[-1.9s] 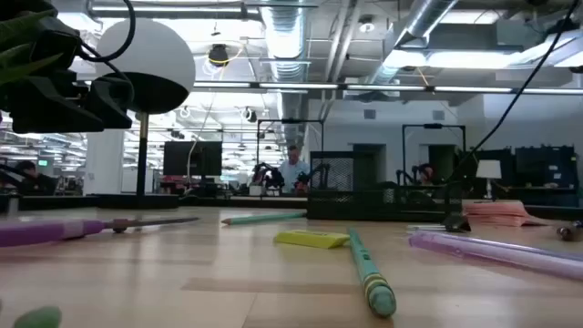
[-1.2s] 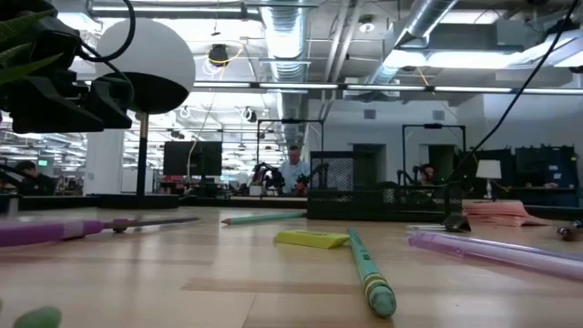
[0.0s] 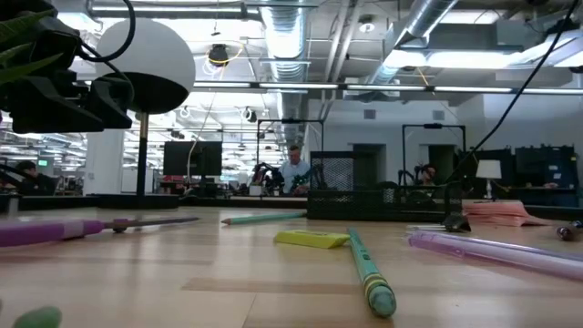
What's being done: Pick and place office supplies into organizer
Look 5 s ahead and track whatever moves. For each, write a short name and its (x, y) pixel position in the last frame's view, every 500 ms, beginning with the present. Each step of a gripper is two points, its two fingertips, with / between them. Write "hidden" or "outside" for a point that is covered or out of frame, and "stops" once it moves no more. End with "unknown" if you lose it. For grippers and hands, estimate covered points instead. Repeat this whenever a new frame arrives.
robot's left gripper: (128, 128)/(103, 131) (128, 128)/(103, 131) (128, 128)/(103, 131) (128, 128)/(103, 131) (128, 128)/(103, 131) (128, 128)/(103, 131) (128, 128)/(103, 131) (137, 113)/(117, 103) (162, 86)/(155, 69) (224, 95)/(228, 85) (249, 193)/(261, 195)
robot's right gripper: outside outside outside outside outside outside outside outside outside outside (383, 5)/(384, 13)

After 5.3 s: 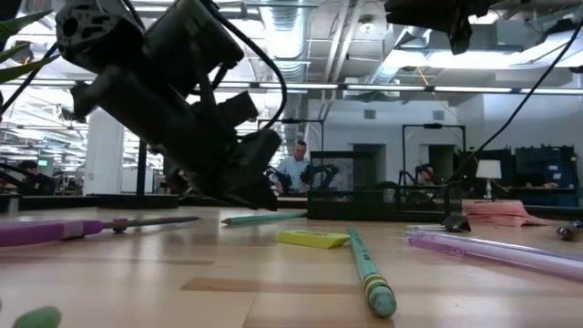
green pencil: (265, 218) (265, 218) (267, 218) (269, 167) (281, 83) (315, 123) (330, 142) (345, 161) stops
black mesh organizer: (376, 191) (376, 191) (405, 191) stops
pink sticky note stack: (501, 213) (501, 213) (558, 213) stops
robot's left gripper: (256, 206)/(272, 208) (247, 232)/(264, 235) (255, 230)/(256, 230) (261, 157)/(261, 157) (262, 67)/(262, 67) (300, 111)/(300, 111) (315, 119)/(314, 120) (330, 131)/(324, 134) (332, 66)/(330, 70) (258, 23)/(259, 22) (199, 27)/(202, 25)
robot's right gripper: (384, 10)/(385, 19) (384, 11)/(385, 20) (385, 14)/(386, 23) (387, 21)/(388, 30) (406, 67)/(412, 74) (428, 87)/(433, 96) (419, 117)/(424, 127) (399, 150)/(404, 159) (411, 48)/(416, 61) (447, 9)/(448, 21) (546, 119)/(538, 125)

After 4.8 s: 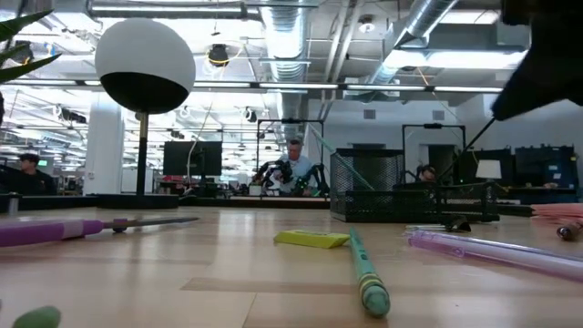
reddish-brown pen: (572, 231) (572, 231) (575, 232) (578, 233) (501, 179) (425, 125) (385, 95) (366, 134) (365, 169) (364, 175) (363, 179)
robot's left gripper: (208, 2)/(210, 1) (197, 59)/(199, 55) (179, 64)/(181, 60) (179, 63)/(180, 59) (178, 64)/(180, 59) (179, 63)/(180, 58) (182, 60)/(183, 55) (179, 63)/(180, 59) (178, 65)/(178, 60) (173, 69)/(173, 65) (171, 70)/(170, 66)
robot's right gripper: (500, 112)/(500, 117) outside/(569, 145) outside/(554, 215) outside/(572, 243) outside (410, 141)/(409, 142) (374, 66)/(377, 66) (345, 122)/(348, 121) (337, 138)/(345, 135) (320, 90)/(333, 91) outside

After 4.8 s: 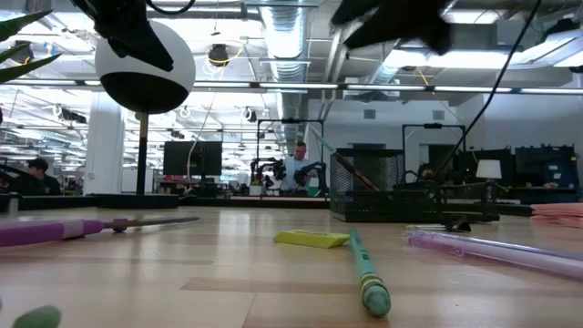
translucent purple pen: (503, 253) (503, 253) (503, 253) (503, 253) (501, 252) (492, 246) (470, 243) (435, 238) stops
robot's right gripper: (336, 26)/(345, 46) outside/(453, 35) outside outside/(579, 231) outside outside (548, 256)/(545, 253) (476, 138)/(474, 139) outside/(421, 6) (439, 79)/(429, 84) (456, 198)/(441, 197)

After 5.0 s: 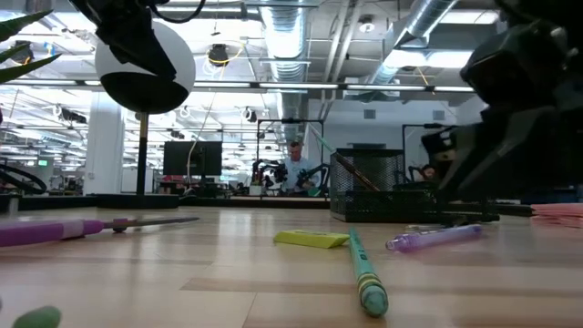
green pencil with yellow bands: (363, 269) (363, 269) (361, 269) (351, 269) (341, 269) (333, 270) stops
translucent purple pen: (435, 238) (435, 238) (429, 235) (401, 204) (374, 173) (357, 128) (354, 85) (335, 74) (339, 41) (347, 20) (352, 4)
yellow eraser: (312, 239) (312, 239) (309, 239) (293, 238) (276, 237) (263, 237) stops
black binder clip: (450, 224) (450, 224) (488, 225) stops
robot's left gripper: (173, 79)/(173, 75) (173, 79)/(173, 75) (171, 81)/(171, 77) (169, 83)/(169, 79) (169, 83)/(169, 79) (169, 83)/(168, 79) (169, 83)/(168, 79) (193, 73)/(194, 67) (291, 20)/(295, 11) outside outside
robot's right gripper: (456, 198)/(441, 197) (448, 230)/(433, 230) (448, 263)/(434, 264) (431, 263)/(419, 260) (365, 232)/(363, 232) (325, 105)/(328, 106) (329, 71)/(332, 71) (318, 71)/(320, 71) (325, 14)/(327, 16) outside outside

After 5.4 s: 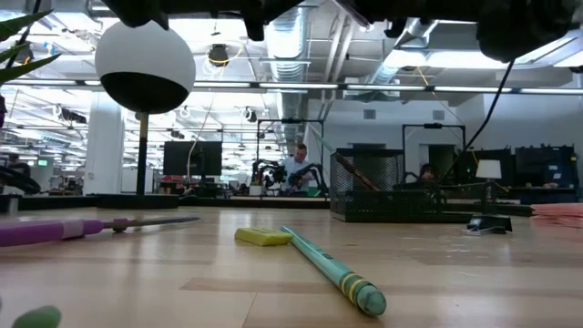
translucent purple pen: (344, 5) (343, 5) (335, 7) (344, 4) (346, 2) (345, 2) (344, 11) (333, 47) (346, 85) (356, 138) (360, 180)
robot's left gripper: outside outside outside outside outside outside outside (338, 33)/(339, 32) (357, 66)/(358, 65) (365, 121)/(369, 119) (358, 86)/(366, 80)

